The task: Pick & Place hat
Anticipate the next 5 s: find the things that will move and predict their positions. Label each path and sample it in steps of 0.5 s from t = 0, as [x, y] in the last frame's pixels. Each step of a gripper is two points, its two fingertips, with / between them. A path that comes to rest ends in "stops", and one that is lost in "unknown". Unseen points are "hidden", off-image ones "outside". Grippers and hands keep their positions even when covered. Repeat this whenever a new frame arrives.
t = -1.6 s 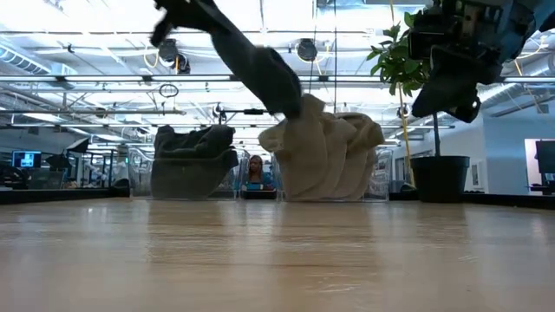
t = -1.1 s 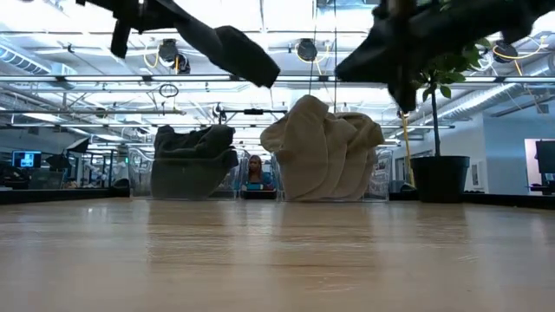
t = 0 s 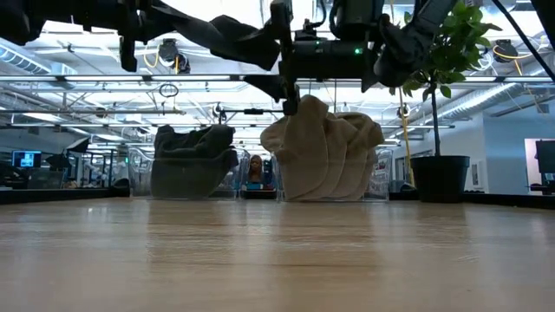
dark baseball cap: [221, 36] [228, 38] [235, 39] [248, 16] [251, 9] [245, 13] [250, 24] [254, 35] [243, 46] [223, 55] [206, 71]
robot's left gripper: [189, 18]/[189, 17] [195, 18]/[195, 14] [198, 30]/[198, 14] [203, 41]/outside [206, 50]/[199, 5] [220, 30]/outside [248, 9]/outside [249, 1]/outside outside [218, 13]/[219, 10] [209, 55]/[209, 52]
robot's right gripper: [235, 41]/[242, 74] [223, 22]/[229, 45] [231, 33]/[231, 34] outside outside outside outside [275, 28]/[275, 30] [317, 43]/[315, 62] [365, 70]/[361, 87] [343, 80]/[346, 96]

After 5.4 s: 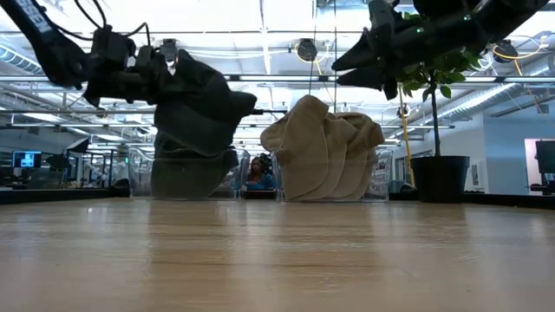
dark baseball cap: [202, 104] [204, 118] [204, 131] [205, 139] [206, 144] [206, 146] [206, 146] [205, 147] [198, 151] [189, 154] [191, 156]
robot's left gripper: [200, 92]/[200, 89] [200, 106]/[199, 104] [199, 126]/[198, 122] [200, 132]/[200, 119] [201, 116]/[201, 98] [201, 83]/[202, 72] [204, 83]/[205, 77] [197, 110]/[197, 106] [175, 117]/[175, 117] [159, 126]/[159, 126] [168, 136]/[169, 136]

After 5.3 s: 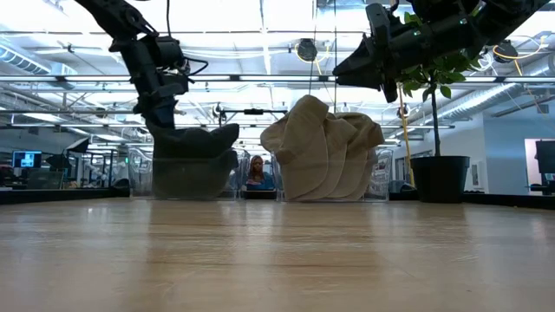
robot's left gripper: [168, 136]/[173, 134] [173, 102]/[182, 100] [190, 56]/[190, 55] [187, 69]/[187, 69] [205, 76]/[205, 76] [171, 57]/[170, 56] [159, 52]/[159, 51] [160, 52]/[160, 51] [161, 53]/[160, 53] [161, 75]/[161, 75] [136, 82]/[136, 82]
robot's right gripper: [331, 72]/[334, 79] [332, 74]/[335, 80] [351, 111]/[351, 112] [387, 108]/[387, 108] [418, 116]/[418, 116] [427, 108]/[427, 108] [437, 100]/[437, 100] [430, 80]/[430, 80] [430, 62]/[430, 62] stops

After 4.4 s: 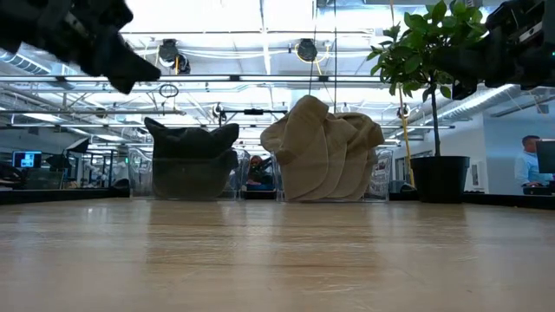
robot's left gripper: [160, 73]/[160, 73] [143, 87]/[143, 87] [115, 81]/[115, 81] [105, 98]/[105, 98] [115, 110]/[115, 110] [115, 114]/[112, 111] [119, 117]/[116, 113] stops

